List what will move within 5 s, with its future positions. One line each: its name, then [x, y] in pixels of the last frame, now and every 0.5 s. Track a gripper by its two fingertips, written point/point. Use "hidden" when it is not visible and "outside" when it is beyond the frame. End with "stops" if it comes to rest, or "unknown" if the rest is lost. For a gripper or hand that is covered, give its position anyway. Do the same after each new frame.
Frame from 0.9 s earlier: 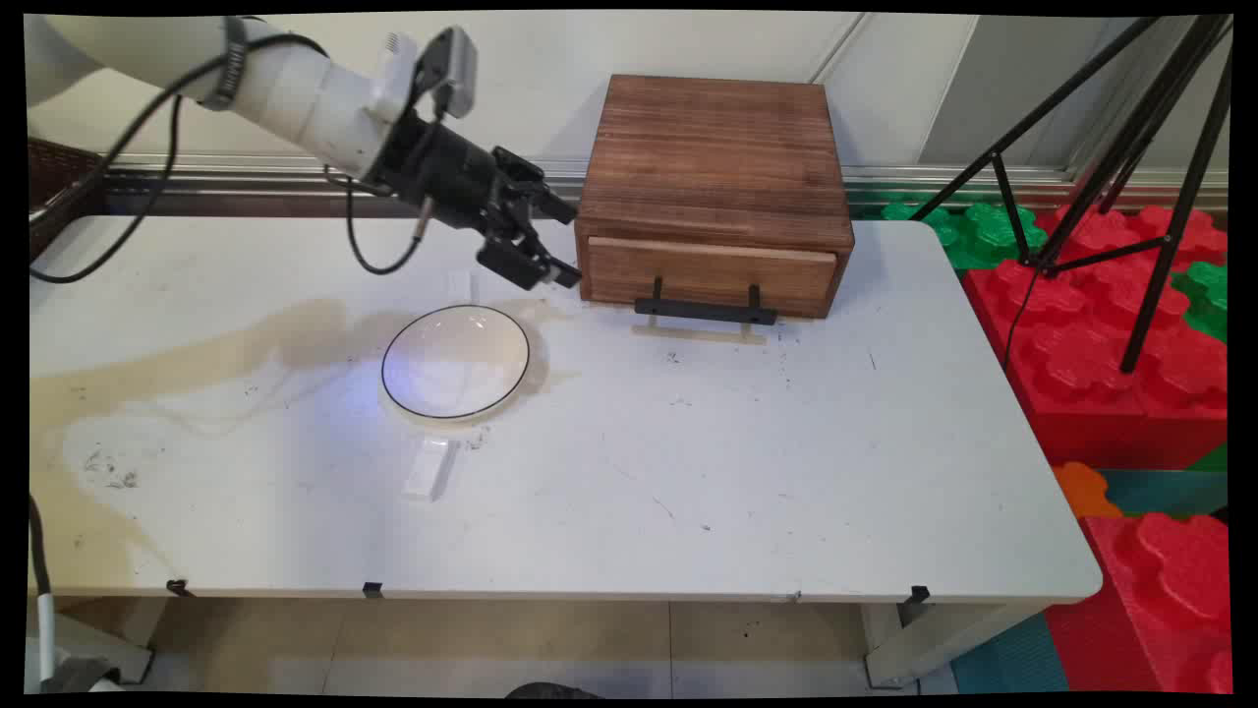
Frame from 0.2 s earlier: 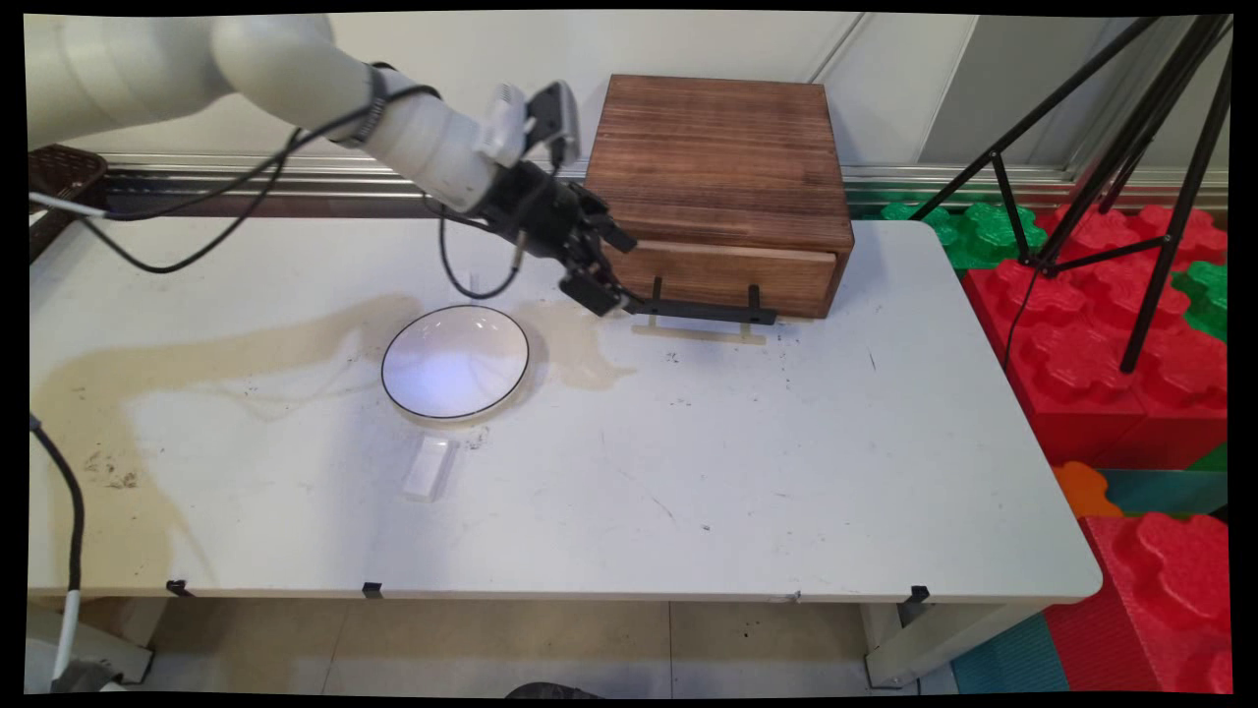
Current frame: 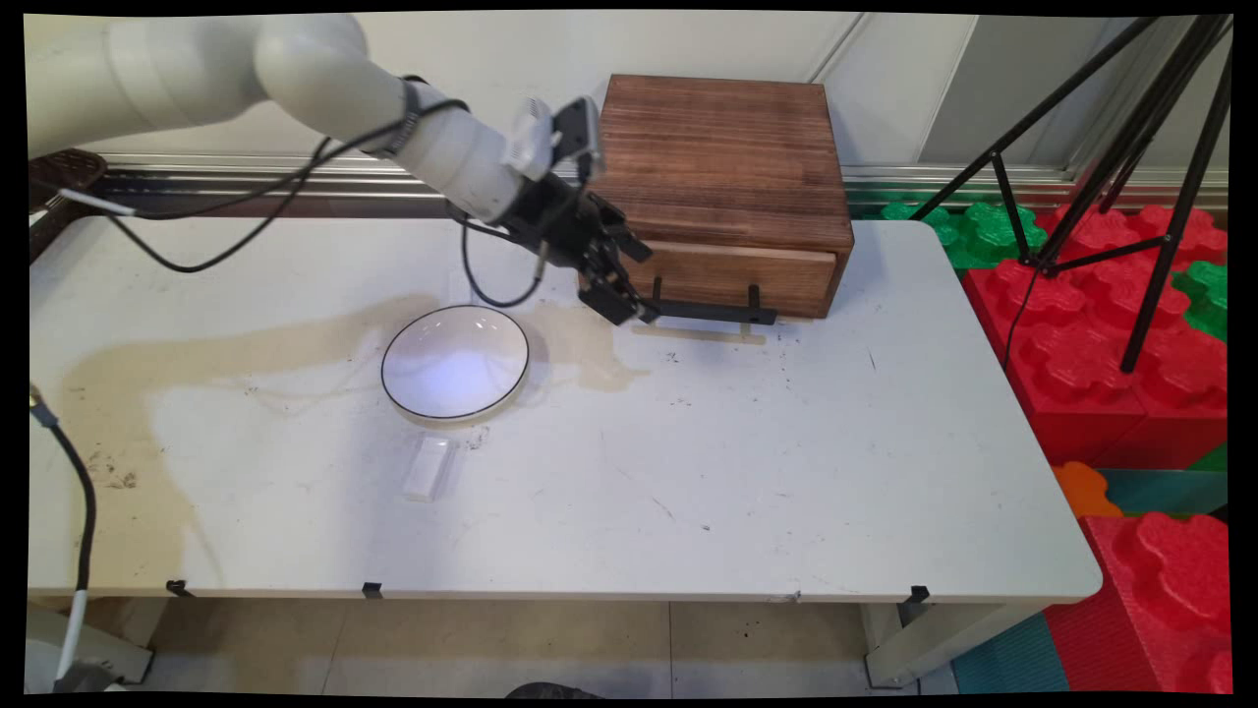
wooden drawer with black handle: [710, 220] [710, 220] [710, 220] [710, 225] [710, 236] [711, 251] [712, 269] [712, 293] [714, 316] [714, 336] [715, 356]
silver knife: hidden hidden hidden hidden hidden hidden hidden [704, 272] [702, 293] [702, 311] [701, 328]
silver fork: hidden hidden hidden hidden hidden hidden [717, 292] [717, 318] [719, 343] [719, 364] [719, 385]
black two-finger gripper: [651, 254]/[647, 315] [677, 275]/[686, 336] [688, 293]/[694, 354] [695, 308]/[700, 369] [704, 323]/[706, 385] [711, 343]/[709, 410] [718, 368]/[712, 438] [723, 396]/[714, 472] [727, 425]/[714, 506] [728, 452]/[712, 537] [729, 477]/[711, 566]

